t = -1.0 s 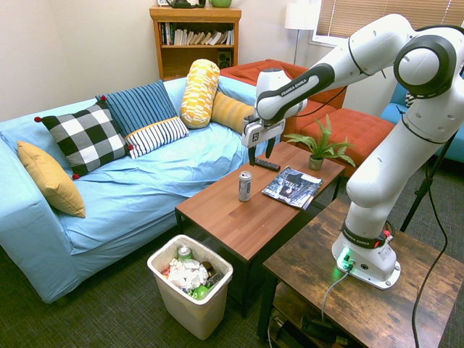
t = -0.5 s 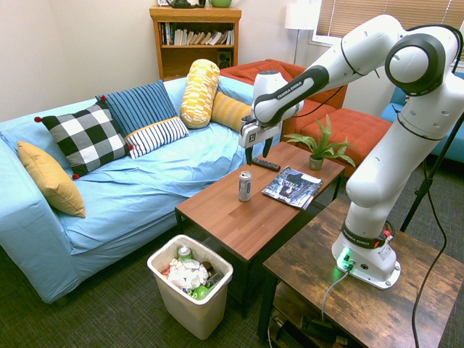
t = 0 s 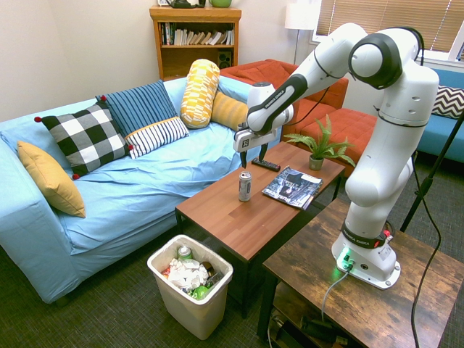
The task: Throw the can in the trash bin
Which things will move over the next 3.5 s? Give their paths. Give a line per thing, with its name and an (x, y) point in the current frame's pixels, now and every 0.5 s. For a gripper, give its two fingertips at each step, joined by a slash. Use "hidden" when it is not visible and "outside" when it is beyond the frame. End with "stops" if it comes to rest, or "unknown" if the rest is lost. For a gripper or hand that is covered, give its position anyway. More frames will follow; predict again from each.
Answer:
silver drink can: (245, 186) (245, 186) (245, 186) (245, 187) (244, 187) (237, 180) (217, 178) (187, 205)
robot gripper: (244, 168)/(260, 162) (240, 175)/(255, 169) (236, 181)/(251, 175) (237, 183)/(251, 176) (238, 185)/(251, 178) (231, 179)/(242, 172) (211, 177)/(222, 170) (180, 206)/(192, 196)

